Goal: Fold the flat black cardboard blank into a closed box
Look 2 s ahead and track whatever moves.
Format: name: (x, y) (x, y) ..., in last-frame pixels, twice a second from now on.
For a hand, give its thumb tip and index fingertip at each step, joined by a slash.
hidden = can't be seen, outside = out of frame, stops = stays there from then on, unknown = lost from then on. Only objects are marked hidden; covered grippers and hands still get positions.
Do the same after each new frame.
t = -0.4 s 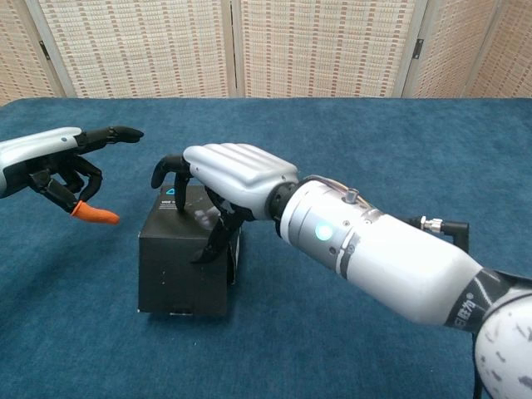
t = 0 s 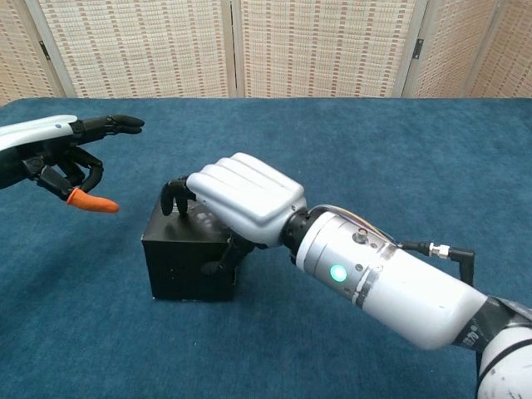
black cardboard box: (193, 244) (193, 232) (212, 228) (224, 226) (224, 226)
left robot hand: (117, 208)/(141, 129) (114, 199)/(137, 121) (71, 190)/(90, 103) (46, 185)/(62, 91) outside
right robot hand: (204, 269)/(183, 216) (204, 259)/(180, 228) (278, 185)/(281, 169) (323, 140)/(341, 134) outside

